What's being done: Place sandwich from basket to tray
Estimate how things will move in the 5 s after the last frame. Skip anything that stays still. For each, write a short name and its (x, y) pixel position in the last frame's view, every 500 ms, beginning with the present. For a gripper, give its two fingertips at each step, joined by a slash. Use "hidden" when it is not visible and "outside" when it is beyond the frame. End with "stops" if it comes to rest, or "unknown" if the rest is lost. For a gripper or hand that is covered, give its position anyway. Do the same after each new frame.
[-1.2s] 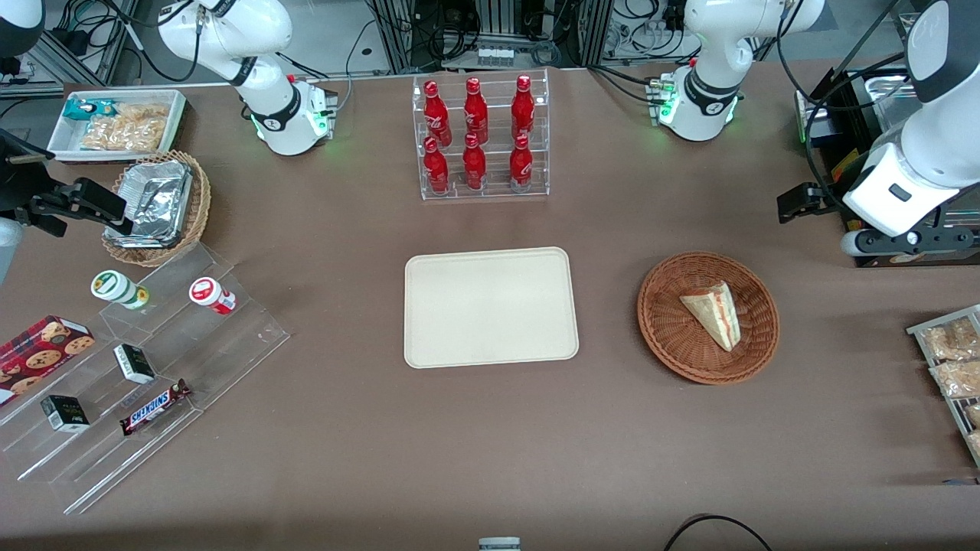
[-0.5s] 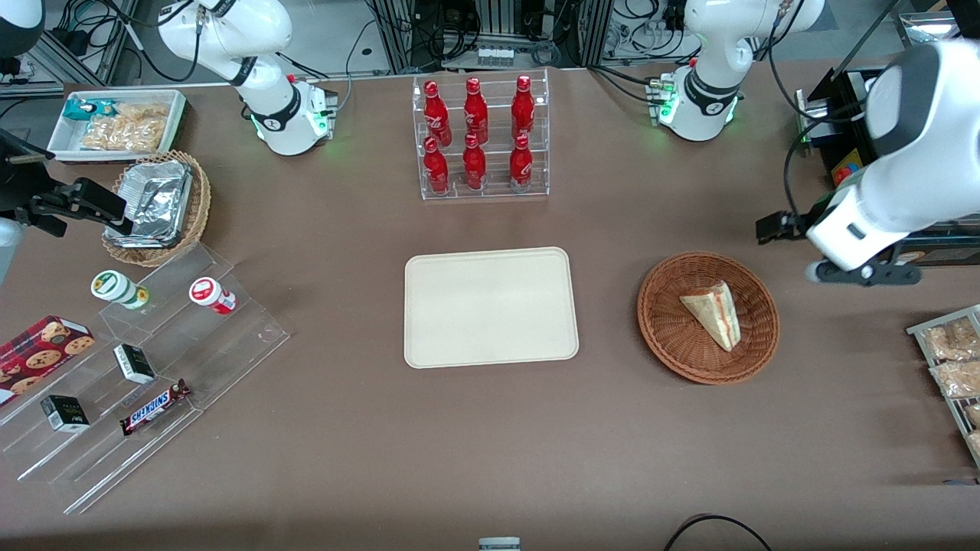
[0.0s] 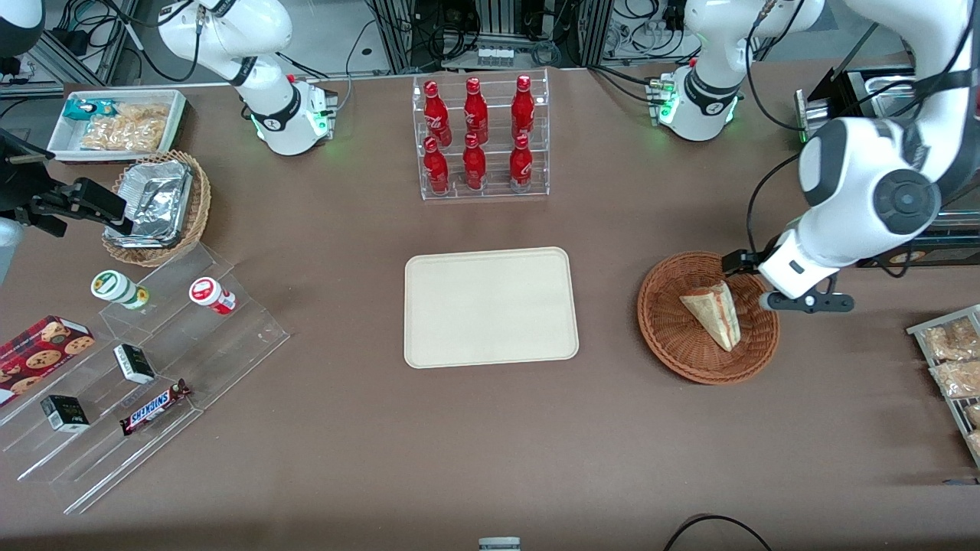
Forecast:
triangular sandwich: (714, 315) (714, 315) (714, 316) (714, 317) (715, 318) (689, 318) (620, 319) (554, 322) (504, 318) (488, 310) (487, 308)
gripper: (730, 273)/(778, 274) (713, 285)/(756, 283) (706, 304)/(740, 283) (701, 310)/(730, 286) (703, 307)/(720, 293) (689, 297)/(695, 293) (613, 290)/(621, 289) (549, 294)/(556, 293) (500, 290)/(506, 289) (483, 288)/(491, 286) (467, 291)/(504, 283)

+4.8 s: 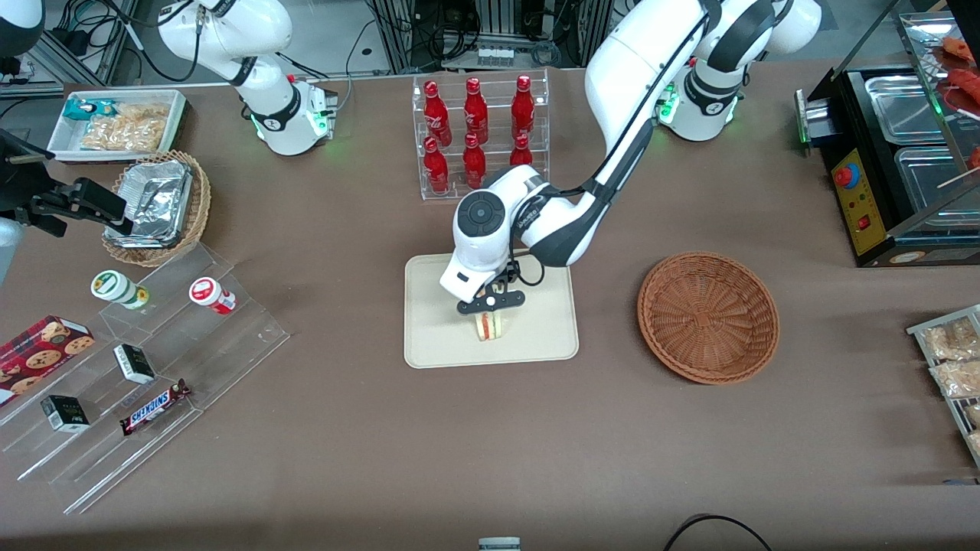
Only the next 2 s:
gripper: (471, 291)/(497, 286) (492, 294)/(535, 282) (561, 306)/(604, 288) (645, 299)/(692, 286) (710, 267)/(762, 260)

